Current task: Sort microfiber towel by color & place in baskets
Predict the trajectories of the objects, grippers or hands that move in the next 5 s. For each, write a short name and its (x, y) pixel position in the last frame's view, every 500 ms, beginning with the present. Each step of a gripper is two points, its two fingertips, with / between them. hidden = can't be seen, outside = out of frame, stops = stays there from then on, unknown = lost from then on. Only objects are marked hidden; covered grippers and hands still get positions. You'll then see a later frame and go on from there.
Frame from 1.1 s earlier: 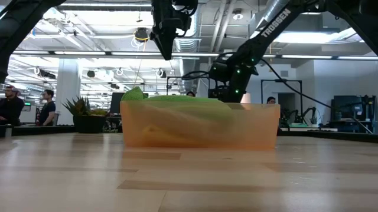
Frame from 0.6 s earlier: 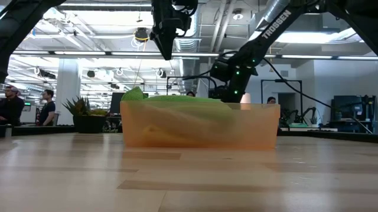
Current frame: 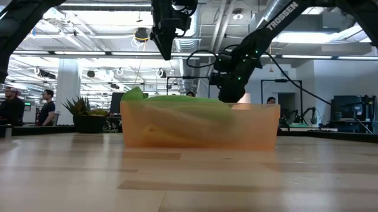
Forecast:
teal microfiber towel: hidden hidden hidden hidden hidden hidden hidden (224, 106) (213, 83) (198, 65) (194, 72)
robot's left gripper: (167, 60)/(168, 60) (167, 60)/(168, 60) (165, 60)/(167, 60) (166, 60)/(167, 59) (164, 60)/(165, 59) (163, 60)/(165, 59) (163, 60)/(165, 59) (161, 52)/(162, 51) (152, 28)/(154, 26) (143, 8)/(144, 6) (140, 3)/(140, 0)
robot's right gripper: (218, 116)/(217, 117) (216, 119)/(215, 118) (212, 122)/(213, 121) (215, 136)/(216, 135) (218, 136)/(218, 136) (217, 127)/(217, 127) (213, 116)/(213, 116) (212, 101)/(212, 101) (204, 76)/(204, 76) (192, 49)/(192, 50) (184, 66)/(184, 66)

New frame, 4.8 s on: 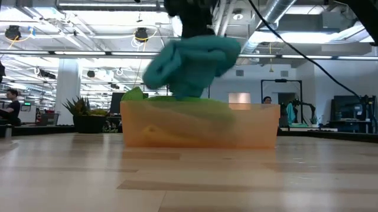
teal microfiber towel: (192, 64) (196, 83) (197, 92) stops
robot's left gripper: (140, 3)/(140, 1) (140, 3)/(140, 0) (140, 3)/(140, 0) outside (107, 8)/(107, 8) (101, 20)/(101, 20) (101, 37)/(101, 37) (98, 52)/(98, 52) (106, 64)/(106, 64) stops
robot's right gripper: (185, 55)/(185, 55) (186, 69)/(188, 72) (195, 62)/(200, 70) (210, 32)/(210, 32) outside outside (286, 20)/(286, 20) (306, 21)/(306, 21) (297, 24)/(297, 24) (291, 45)/(291, 45) (291, 58)/(290, 60)

